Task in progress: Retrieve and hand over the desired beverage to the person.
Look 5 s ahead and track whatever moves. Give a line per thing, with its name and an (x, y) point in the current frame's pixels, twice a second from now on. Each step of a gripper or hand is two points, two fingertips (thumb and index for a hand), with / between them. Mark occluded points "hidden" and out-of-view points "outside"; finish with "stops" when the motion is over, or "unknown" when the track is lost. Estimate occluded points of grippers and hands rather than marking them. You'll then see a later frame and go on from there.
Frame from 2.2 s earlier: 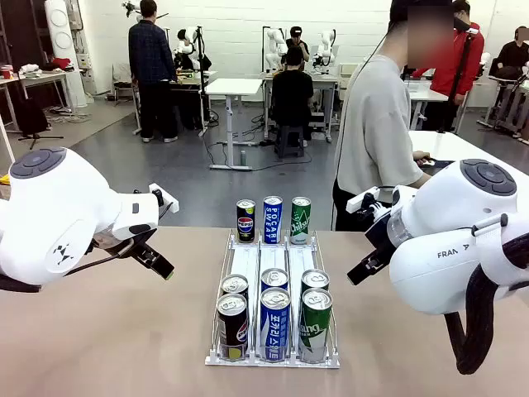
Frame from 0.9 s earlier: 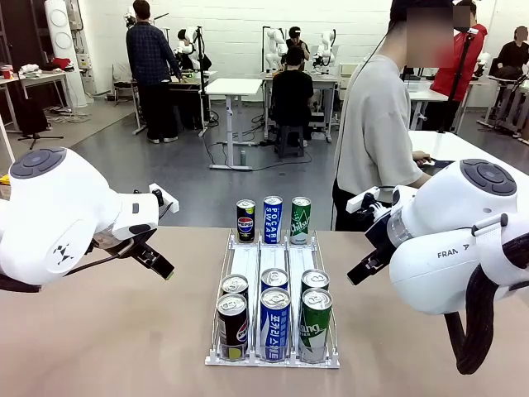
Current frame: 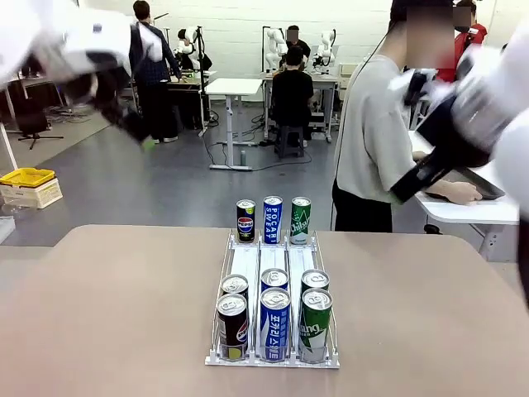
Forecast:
black serving tray: (457, 179) (457, 179) (457, 179) (457, 179) (455, 178) (446, 172) (422, 160) (399, 160) (349, 159) (300, 156) (277, 156)
hand on the left: (475, 188)/(481, 197) (475, 188)/(482, 197) (475, 187)/(481, 196) (474, 186)/(481, 196) (471, 186)/(477, 194) (454, 180)/(459, 188) (410, 165)/(413, 173) (357, 156)/(358, 166) (297, 149)/(296, 159) (248, 143)/(248, 154) (227, 143)/(228, 152)
hand on the right: (422, 157)/(429, 157) (422, 157)/(430, 158) (422, 157)/(430, 158) (421, 157)/(429, 157) (419, 155)/(427, 155) (416, 149)/(425, 151) (415, 139)/(422, 143) (418, 144)/(424, 152) (390, 150)/(396, 158) (350, 149)/(353, 159) (340, 151)/(338, 162)
robot's left gripper: (149, 149)/(120, 125) (155, 118)/(125, 95) (141, 145)/(127, 137) (23, 152)/(28, 159) outside/(0, 145) stops
robot's right gripper: (432, 177)/(394, 201) (456, 131)/(413, 159) (454, 161)/(433, 172) outside outside outside stops

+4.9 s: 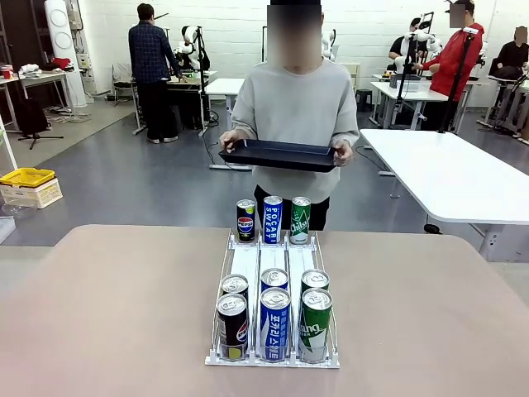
black serving tray: (278, 156) (276, 159) (269, 160) (268, 163) (269, 165) (270, 168) stops
green Chilsung cider can: (300, 220) (300, 220) (300, 220) (300, 220) (300, 220) (300, 220) (301, 212) (302, 202) (302, 191) (303, 149) (305, 130)
hand on the left: (229, 142)/(229, 151) (220, 145)/(222, 155) (209, 148)/(212, 158) (205, 150)/(209, 161) (206, 153)/(210, 163) (207, 156)/(213, 166) stops
hand on the right: (341, 151)/(338, 161) (340, 153)/(336, 164) (334, 154)/(329, 164) (331, 155)/(327, 164) (331, 156)/(332, 166) (332, 157)/(340, 168) (322, 161)/(334, 170) (308, 165)/(325, 172) (295, 170)/(317, 173) (293, 125)/(318, 129) (294, 106)/(321, 110)

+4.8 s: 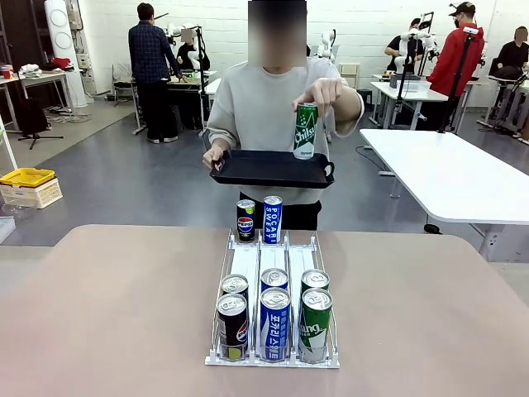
green Chilsung cider can: (305, 131) (304, 129) (302, 167) (300, 206) (301, 221) stops
hand on the right: (294, 107)/(321, 111) (293, 104)/(321, 109) (292, 145)/(317, 150) (291, 185)/(312, 191) (292, 199)/(312, 207) (316, 170)/(331, 184) (319, 166)/(331, 181) (322, 162)/(330, 177) (326, 159)/(331, 174) outside outside
robot's right gripper: outside outside outside outside outside (462, 204)/(427, 201) (389, 236)/(343, 238) (383, 237)/(338, 239) (384, 237)/(338, 238) (370, 263)/(321, 262) (348, 303)/(297, 296)

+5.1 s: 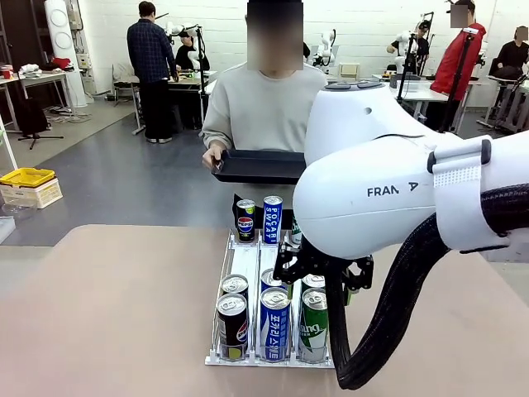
green Chilsung cider can: (315, 325) (315, 325) (315, 325) (316, 325) (316, 325) (316, 325) (317, 325) (320, 316) (329, 258) (329, 179) (328, 152)
green Chilsung cider can: (313, 304) (313, 304) (313, 304) (313, 304) (313, 304) (313, 304) (313, 304) (313, 306) (314, 318) (315, 325) (315, 325)
hand on the left: (217, 157)/(215, 169) (217, 157)/(215, 169) (217, 157)/(215, 169) (217, 157)/(215, 169) (216, 158)/(213, 169) (215, 158)/(212, 169) (215, 158)/(212, 170) (215, 157)/(212, 169) (217, 156)/(213, 168) (217, 153)/(213, 164) (215, 143)/(210, 157)
hand on the right: outside outside outside outside outside outside outside outside (332, 156)/(337, 170) (335, 154)/(340, 167) (341, 146)/(345, 159)
robot's right gripper: (346, 303)/(295, 296) (350, 301)/(300, 299) (353, 301)/(303, 301) (353, 304)/(304, 304) (351, 308)/(303, 308) (331, 312)/(314, 312) (320, 310)/(319, 310) (335, 307)/(306, 308) (355, 254)/(320, 254) (357, 143)/(316, 143) (347, 129)/(311, 129)

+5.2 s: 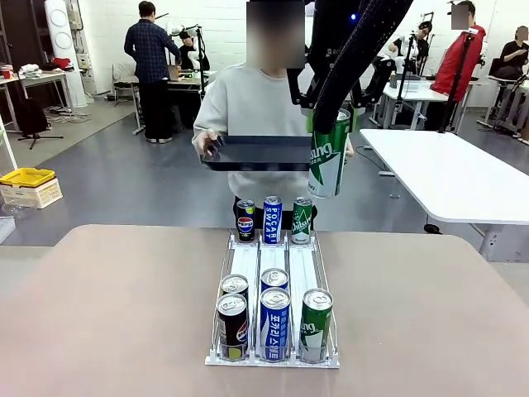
black serving tray: (274, 154) (273, 176) (271, 189) (269, 192) (268, 195) (268, 194) (268, 193) (269, 193) (269, 195) (269, 192) (270, 184)
green Chilsung cider can: (329, 153) (327, 155) (326, 156) (323, 152) (318, 147) (308, 152) (307, 164) (307, 176) (307, 182) (307, 178) (305, 168)
hand on the left: (214, 137)/(208, 154) (203, 155)/(196, 174) (199, 165)/(192, 188) (198, 167)/(190, 192) (196, 168)/(189, 195) (195, 169)/(189, 195) (194, 171)/(189, 194) (193, 172)/(190, 193) (193, 174)/(191, 194) (193, 172)/(192, 192) (195, 167)/(194, 185)
hand on the right: (345, 141)/(348, 156) (350, 156)/(352, 178) (348, 165)/(351, 190) (347, 167)/(350, 192) (346, 168)/(348, 195) (347, 168)/(348, 195) (348, 170)/(349, 194) (349, 171)/(350, 194) (347, 173)/(348, 197) (346, 170)/(347, 193) (343, 163)/(345, 183)
robot's right gripper: (349, 132)/(315, 132) (345, 134)/(311, 134) (346, 134)/(312, 134) (346, 134)/(312, 134) (341, 129)/(309, 128) (318, 141)/(292, 139) (316, 152)/(291, 152) (321, 158)/(297, 158) (324, 158)/(294, 159) (329, 154)/(289, 155) (336, 129)/(292, 130)

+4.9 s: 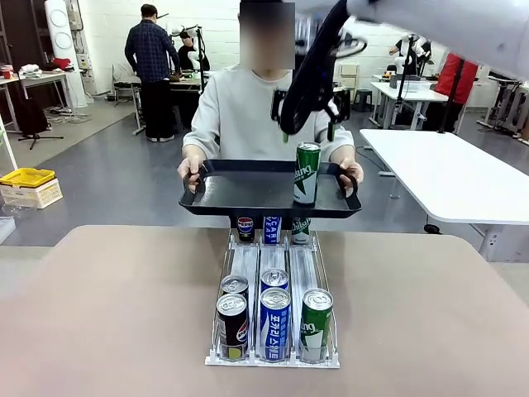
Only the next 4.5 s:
black serving tray: (270, 189) (268, 165) (267, 156) (268, 167) (269, 171) (268, 173) (267, 174) (266, 173) stops
green Chilsung cider can: (307, 174) (301, 147) (295, 141) (293, 155) (293, 160) (292, 161) (291, 162) (290, 162) (287, 159) (286, 159)
hand on the left: (194, 170)/(193, 189) (197, 152)/(196, 165) (206, 146)/(205, 157) (211, 157)/(210, 167) (214, 161)/(212, 171) (215, 165)/(212, 173) stops
hand on the right: (345, 166)/(346, 188) (338, 149)/(340, 163) (330, 145)/(328, 155) (325, 158)/(323, 167) (324, 162)/(322, 170) (325, 164)/(322, 173) (325, 166)/(322, 175) (319, 165)/(320, 175) (296, 160)/(306, 171) (266, 189)/(289, 199)
robot's right gripper: (331, 143)/(289, 143) (389, 99)/(336, 99) (438, 174)/(388, 173) (447, 192)/(397, 190) (445, 190)/(395, 189) (508, 150)/(477, 142) outside outside stops

